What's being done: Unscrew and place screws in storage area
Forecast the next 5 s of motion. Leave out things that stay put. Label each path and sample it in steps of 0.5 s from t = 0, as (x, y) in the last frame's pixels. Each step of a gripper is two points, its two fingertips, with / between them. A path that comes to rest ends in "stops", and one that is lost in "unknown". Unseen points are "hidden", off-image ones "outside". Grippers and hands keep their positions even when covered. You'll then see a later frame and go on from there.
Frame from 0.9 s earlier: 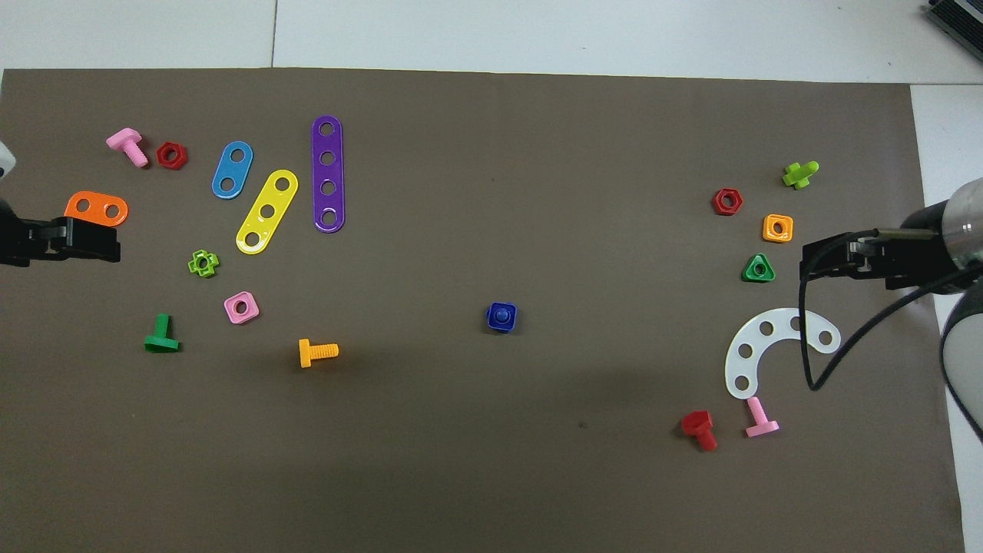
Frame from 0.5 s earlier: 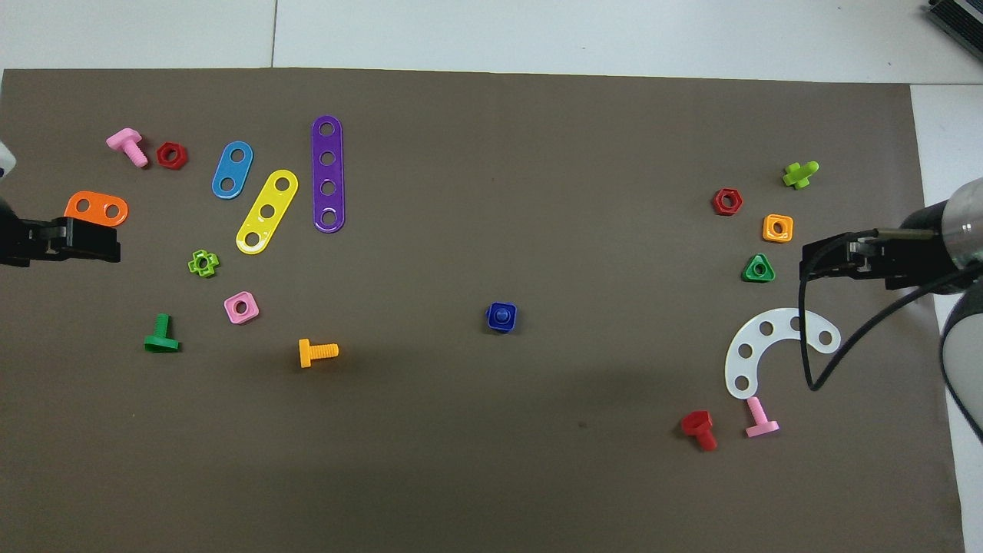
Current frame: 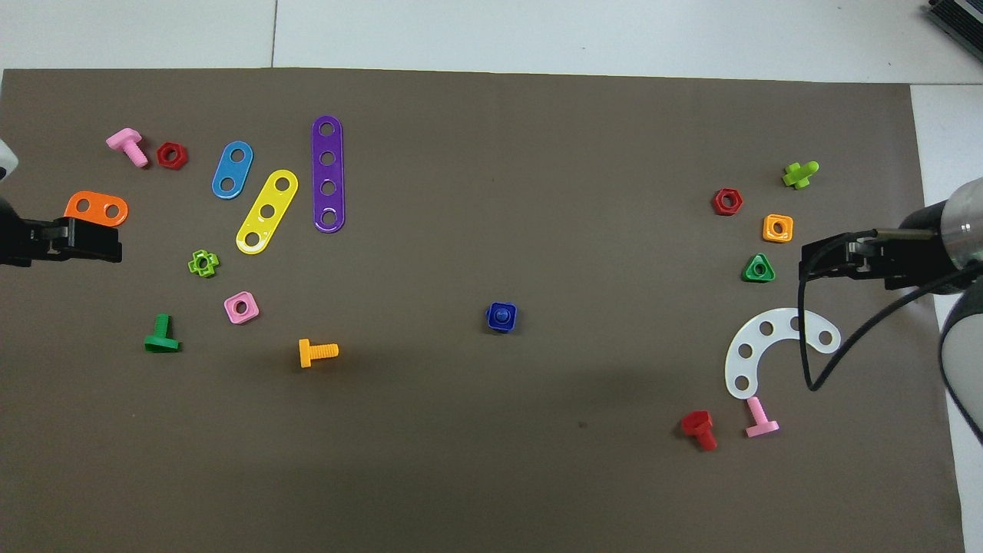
blue square nut: (501, 316) (501, 316) (501, 316) (501, 316) (501, 316) hidden hidden hidden (346, 238) (285, 255) (310, 273)
robot's left gripper: (110, 250)/(23, 255) (126, 253)/(40, 256) (225, 267)/(148, 265) (439, 265)/(372, 270) (526, 301)/(470, 298) (525, 311)/(478, 304) (516, 314)/(489, 310) (506, 293)/(478, 290) (347, 228)/(318, 230) (300, 252)/(273, 253) (322, 261)/(280, 262)
robot's right gripper: (887, 279)/(806, 271) (886, 279)/(806, 271) (886, 279)/(806, 271) (886, 279)/(806, 271) (884, 279)/(804, 272) (884, 279)/(804, 272) (885, 279)/(804, 272) (883, 278)/(803, 271) (774, 277)/(702, 279) (630, 293)/(566, 291) (534, 304)/(488, 301)

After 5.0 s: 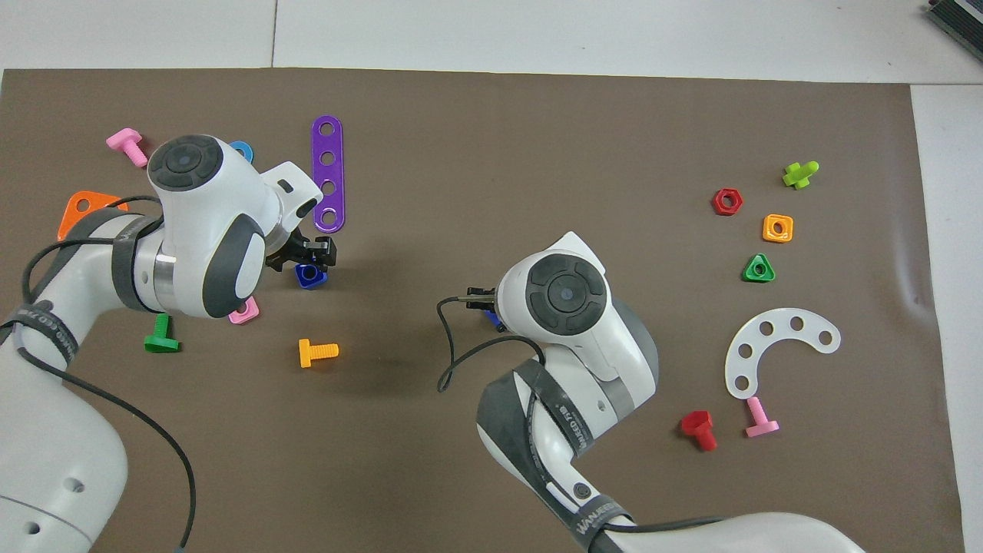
blue triangular-head screw: (499, 315) hidden hidden hidden (645, 278) (717, 274) (721, 280) (710, 284) stops
robot's left gripper: (322, 262)/(280, 262) (270, 251)/(210, 255) (156, 287)/(92, 295) (92, 262)/(15, 270) (95, 272)/(12, 274) (97, 283)/(13, 285) (98, 285)/(14, 287) (96, 282)/(13, 284) (95, 270)/(11, 272) stops
robot's right gripper: (535, 304)/(488, 301) (518, 317)/(475, 317) (519, 312)/(486, 313) (521, 302)/(510, 301) (665, 268)/(653, 268) (727, 268)/(716, 268) (733, 274)/(721, 273) (745, 269)/(710, 267) (804, 244)/(740, 239) (880, 235)/(799, 229) (892, 238)/(808, 230)

